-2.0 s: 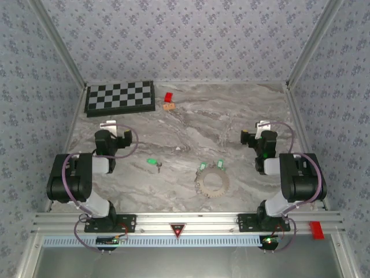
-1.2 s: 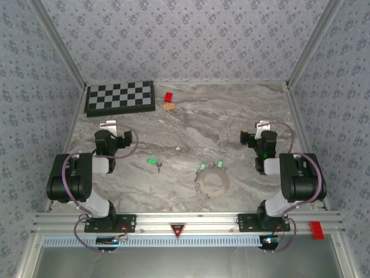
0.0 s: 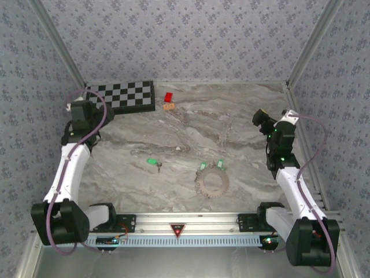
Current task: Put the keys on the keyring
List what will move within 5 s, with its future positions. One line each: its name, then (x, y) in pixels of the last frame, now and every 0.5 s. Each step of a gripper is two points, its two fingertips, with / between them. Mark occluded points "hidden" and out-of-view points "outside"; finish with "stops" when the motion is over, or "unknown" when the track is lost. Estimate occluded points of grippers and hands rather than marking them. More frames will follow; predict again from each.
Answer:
metal keyring disc with green-tagged keys: (212, 181) (212, 181) (212, 181) (212, 181) (212, 181) (212, 181) (212, 178) (211, 174) (212, 176) stops
robot's left gripper: (87, 123)/(105, 110) (124, 148)/(144, 142) (140, 158)/(160, 157) (138, 157)/(159, 156) (137, 156)/(158, 154) (137, 156)/(157, 155) (136, 157)/(157, 155) (136, 156)/(157, 155) (136, 156)/(157, 155) (137, 159)/(157, 158) (136, 159)/(156, 158)
robot's right gripper: (262, 111)/(280, 121) (228, 128)/(245, 133) (216, 146)/(229, 146) (205, 168)/(213, 166) (199, 169)/(205, 167) (201, 170)/(203, 169) (202, 165)/(202, 165) (207, 158)/(207, 158) (206, 158)/(206, 158) (199, 160)/(206, 157) (193, 176)/(199, 171)

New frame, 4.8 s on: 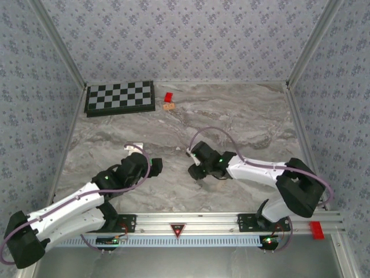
metal keyring disc with green-tagged keys: (212, 177) (212, 177) (212, 177) (211, 176) (211, 164) (207, 146) (199, 140) (194, 136) (191, 135) (193, 136) (195, 138)
robot's left gripper: (137, 160)/(157, 160) (134, 160)/(154, 159) (133, 160)/(154, 160) (132, 160)/(152, 159) (133, 159)/(153, 159) (153, 140)/(170, 143) (164, 121)/(177, 126) (178, 121)/(184, 125) (187, 122)/(190, 125) (190, 122)/(193, 124) (193, 123)/(194, 124)
robot's right gripper: (193, 171)/(199, 166) (193, 173)/(198, 169) (192, 170)/(196, 166) (194, 166)/(194, 166) (202, 151)/(202, 151) (205, 129)/(205, 129) (203, 121)/(203, 121) (200, 118)/(200, 118) (198, 118)/(198, 118) stops

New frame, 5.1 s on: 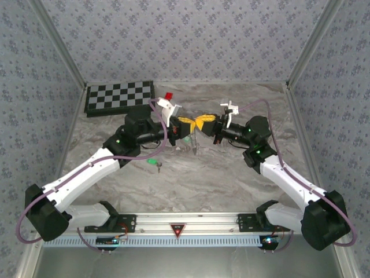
robot's left gripper: (194, 123)/(194, 123) (188, 118)/(196, 126) (170, 113)/(183, 120) (188, 120)/(192, 123) (193, 121)/(195, 123) (194, 120)/(195, 121) (195, 120)/(195, 120) (190, 117)/(192, 119) (189, 116)/(192, 119) (193, 120)/(195, 122) (194, 123)/(194, 123)

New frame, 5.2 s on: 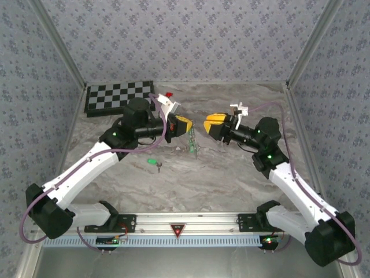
metal keyring disc with green-tagged keys: (194, 142) (190, 142) (189, 152) (190, 153) (189, 152) (189, 154) (188, 155) (189, 145) (189, 138) (187, 138) (193, 136)
robot's left gripper: (191, 123)/(191, 123) (184, 130)/(185, 130) (184, 139)/(184, 139) (185, 140)/(185, 140) (185, 140)/(185, 140) (184, 140)/(184, 141) (183, 138)/(185, 141) (179, 127)/(183, 132) (182, 118)/(185, 121) (183, 118)/(186, 121) (187, 121)/(189, 122)
robot's right gripper: (205, 123)/(207, 118) (200, 133)/(204, 127) (193, 137)/(195, 132) (188, 138)/(189, 134) (188, 140)/(189, 136) (187, 140)/(187, 138) (189, 140)/(189, 140) (199, 126)/(199, 126) (196, 118)/(196, 118) (192, 119)/(192, 119) (191, 119)/(191, 119)

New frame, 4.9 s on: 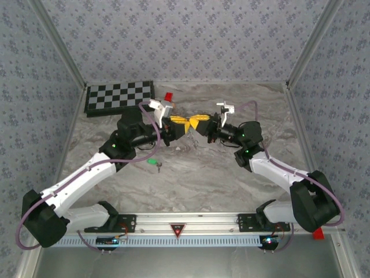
metal keyring disc with green-tagged keys: (192, 135) (198, 138) (186, 137) (192, 143) (190, 147) (187, 147) (189, 139) (191, 132) (190, 132) (188, 134) (188, 136)
robot's left gripper: (187, 121)/(189, 123) (188, 121)/(188, 121) (185, 121)/(185, 122) (183, 131)/(183, 132) (183, 135)/(183, 136) (182, 136)/(182, 136) (182, 128)/(184, 132) (177, 120)/(180, 123) (178, 116)/(181, 118) (182, 116)/(184, 119) (184, 117)/(184, 117)
robot's right gripper: (191, 119)/(191, 119) (191, 119)/(191, 119) (198, 123)/(201, 119) (192, 132)/(195, 126) (187, 135)/(189, 130) (185, 135)/(185, 135) (189, 130)/(189, 130) (198, 115)/(198, 115) (190, 117)/(190, 117) stops

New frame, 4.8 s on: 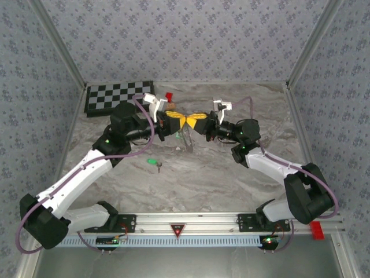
metal keyring disc with green-tagged keys: (187, 136) (188, 136) (193, 137) (192, 137) (191, 137) (188, 137) (186, 136) (186, 137) (187, 138) (190, 138) (190, 143)
robot's left gripper: (183, 116)/(185, 118) (184, 117)/(184, 117) (185, 120)/(185, 120) (185, 121)/(185, 121) (185, 120)/(186, 121) (182, 119)/(185, 121) (180, 117)/(183, 120) (183, 119)/(186, 122) (186, 120)/(186, 121) (185, 124)/(185, 124) (185, 127)/(185, 128)
robot's right gripper: (188, 119)/(188, 119) (188, 119)/(188, 118) (190, 118)/(190, 116) (189, 119)/(189, 119) (187, 121)/(187, 121) (190, 118)/(190, 118) (190, 118)/(190, 118) (190, 118)/(190, 118) (190, 117)/(190, 117) (197, 120)/(198, 117) (196, 127)/(199, 123)

